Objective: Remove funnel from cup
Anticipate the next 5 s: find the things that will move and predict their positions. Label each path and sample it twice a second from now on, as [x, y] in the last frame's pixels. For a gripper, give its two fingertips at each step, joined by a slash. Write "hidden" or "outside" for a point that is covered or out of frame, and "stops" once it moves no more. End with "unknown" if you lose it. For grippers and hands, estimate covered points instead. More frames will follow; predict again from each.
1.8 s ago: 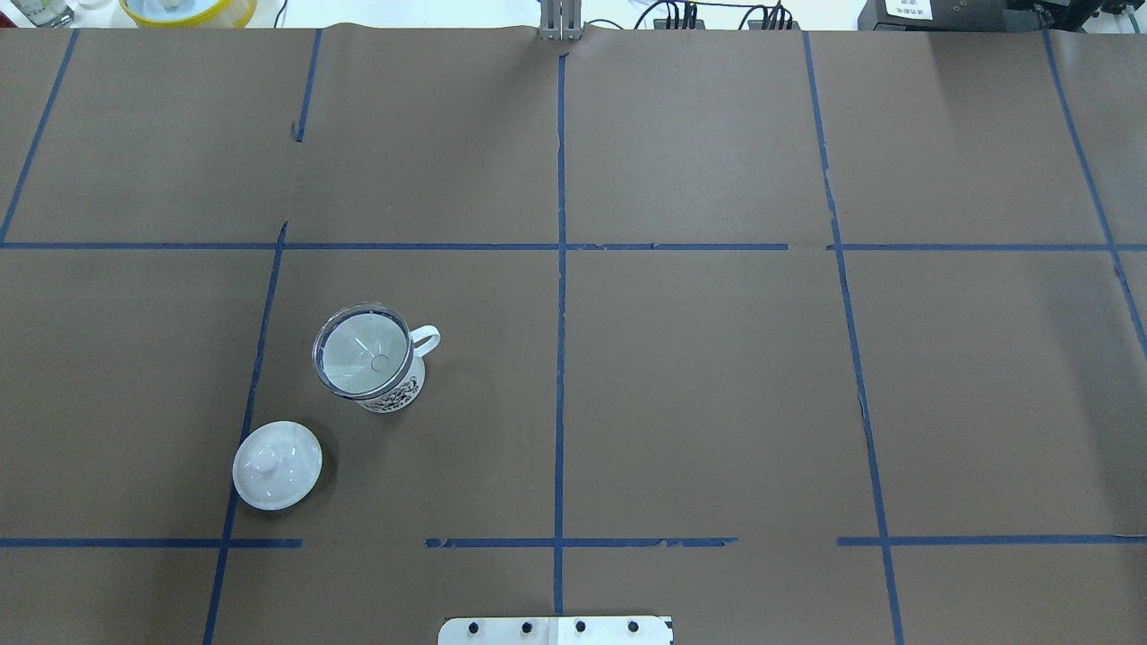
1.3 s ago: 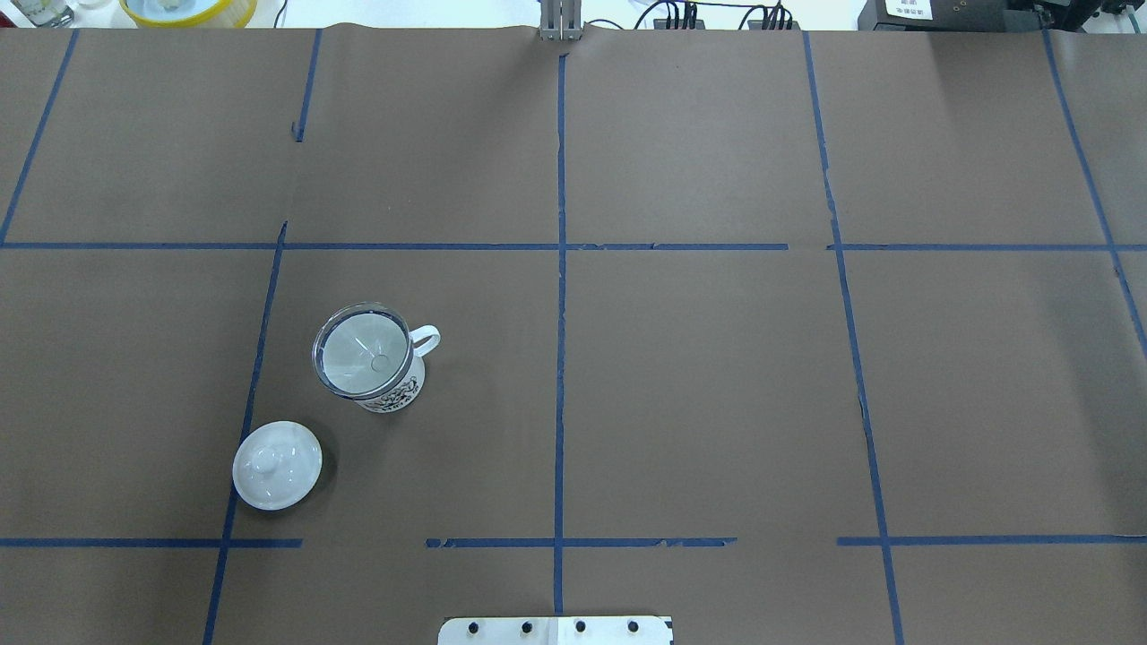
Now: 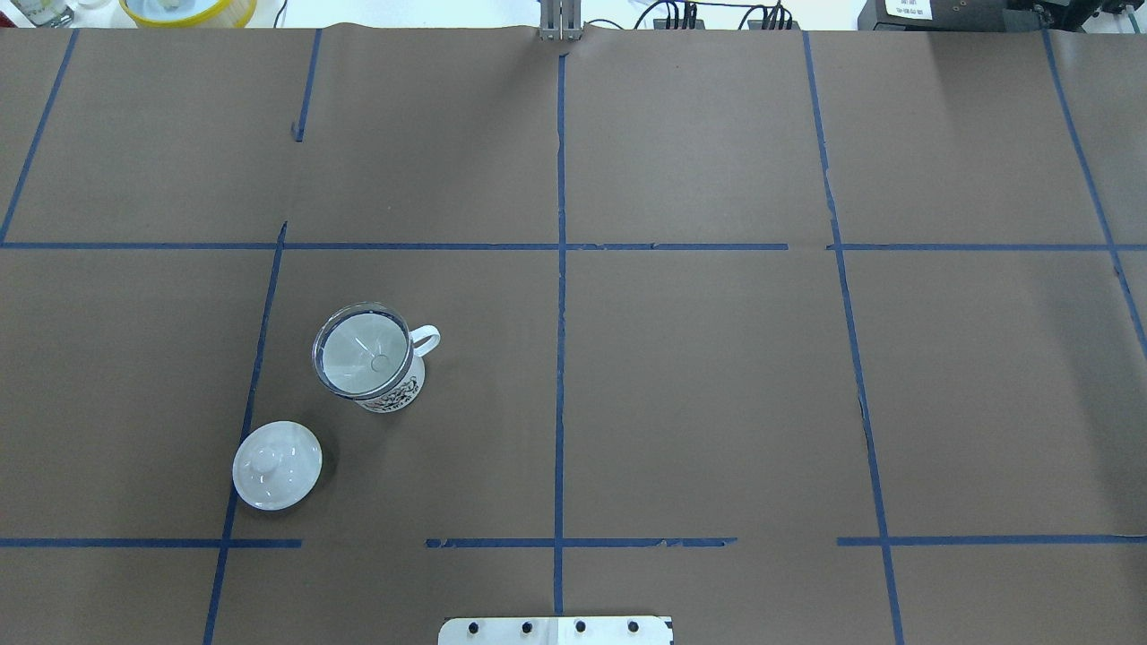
clear glass funnel: [364, 353] [364, 353] [364, 353] [364, 353] [364, 353] [363, 353] [350, 341] [283, 271] [291, 171] [301, 132] [312, 129]
robot's left gripper: outside [66, 142]/[131, 134] [273, 213]/[343, 198] [361, 300]/[434, 288] [377, 339]/[443, 330] [391, 346]/[416, 343] [401, 338]/[405, 338] [336, 259]/[339, 258] [321, 129]/[324, 127] [320, 73]/[322, 71] [314, 88]/[315, 86]

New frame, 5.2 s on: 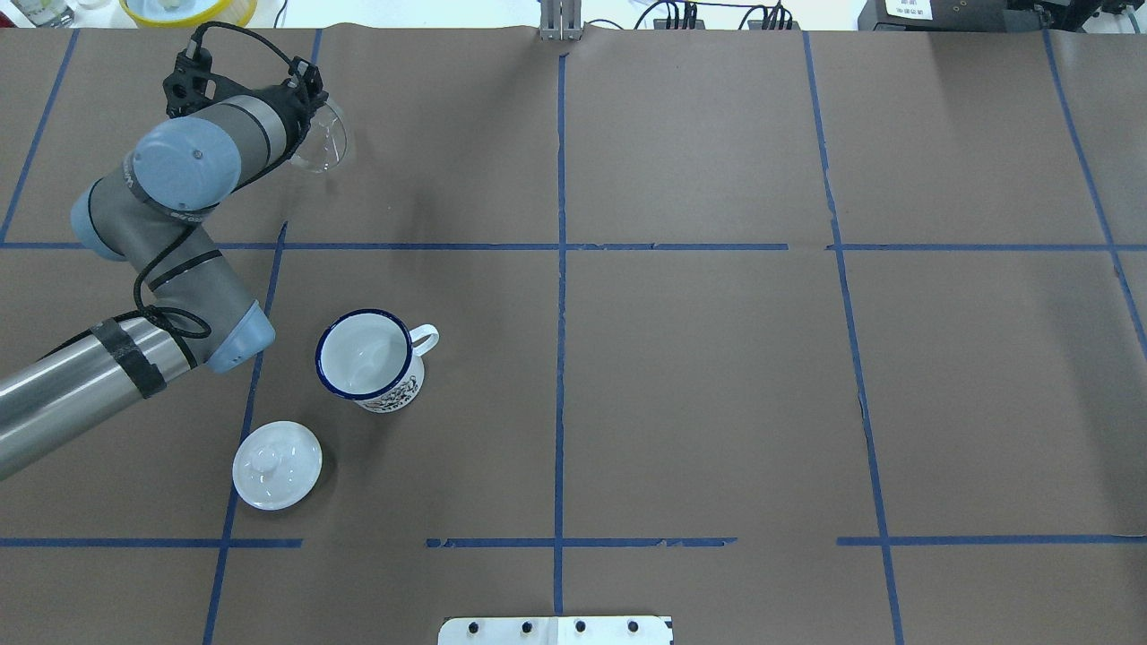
robot's left gripper: [317, 97]/[318, 95] [319, 112]/[323, 100] [315, 115]/[339, 65] [241, 170]/[289, 129] [87, 309]/[155, 284] [112, 420]/[189, 405] [216, 418]/[292, 403] [244, 443]/[318, 429] [219, 457]/[291, 445] [226, 471]/[298, 460] [237, 473]/[302, 463]

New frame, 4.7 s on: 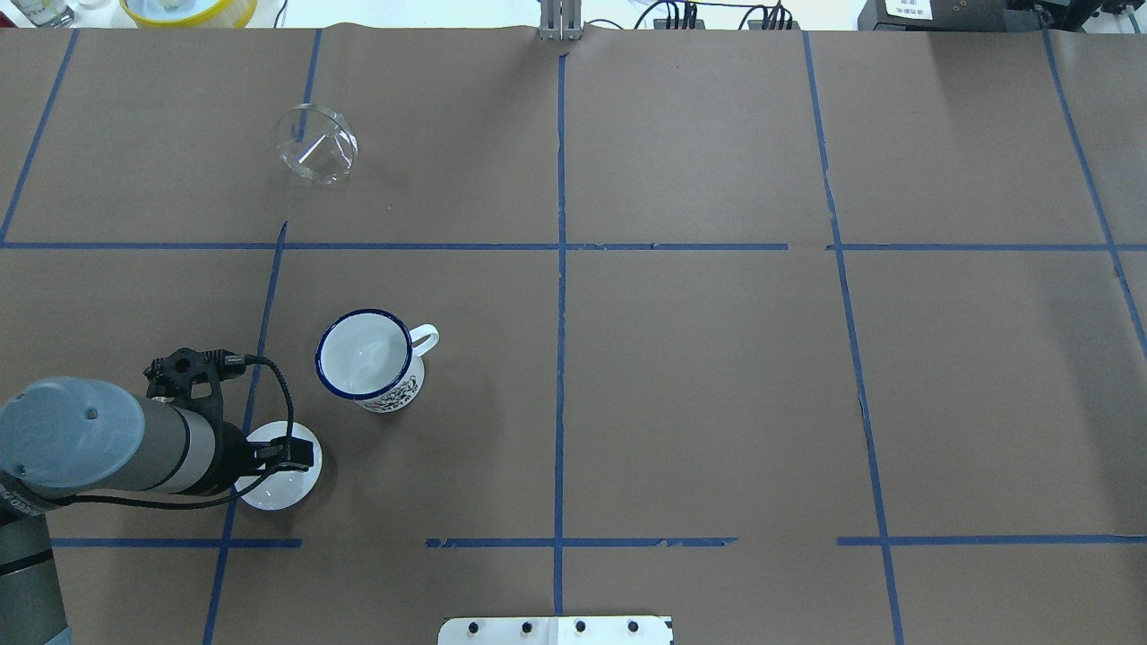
white round lid: [278, 466] [278, 466] [278, 466] [281, 464] [279, 460] [266, 431] [247, 395] [293, 365] [335, 348] [353, 348] [358, 348]
robot's left gripper: [232, 473]/[302, 463] [238, 471]/[301, 462] [242, 468]/[298, 460] [254, 465]/[288, 460] [255, 461]/[284, 456] [246, 434]/[274, 429] [202, 399]/[233, 394] [233, 363]/[267, 357] [316, 344]/[348, 338] [331, 341]/[362, 335] [339, 339]/[370, 333]

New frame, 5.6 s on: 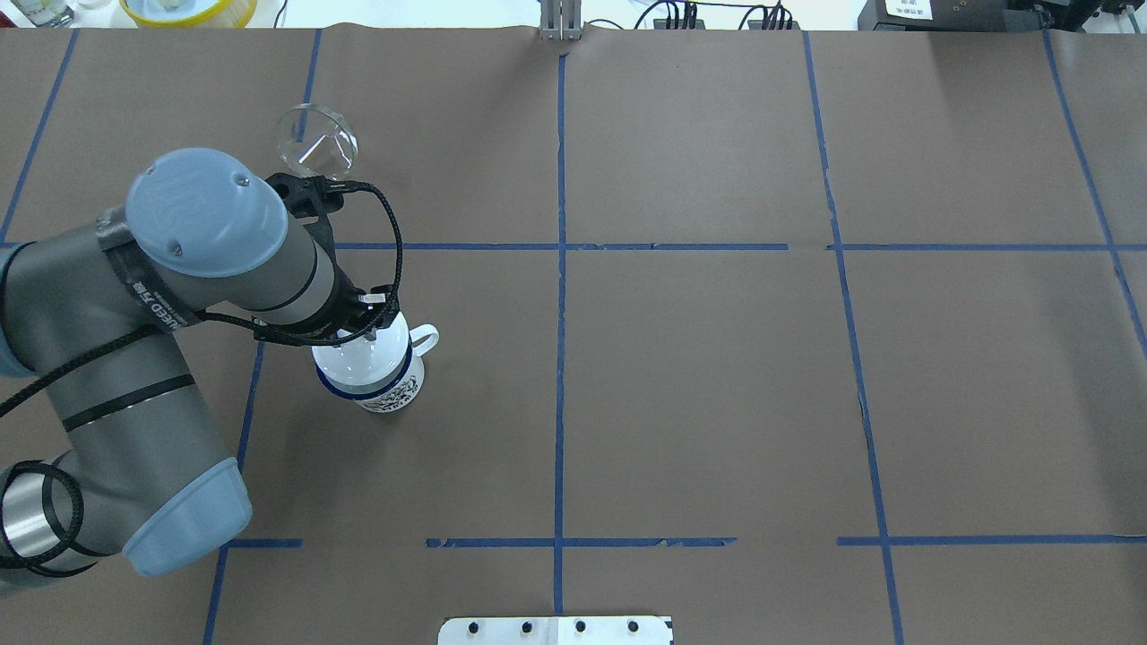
robot's left gripper: [338, 338]/[368, 333] [336, 339]/[366, 334] [337, 344]/[367, 338] [342, 344]/[372, 338] [331, 342]/[385, 332] [298, 309]/[379, 297] [96, 195]/[182, 203] outside outside outside outside

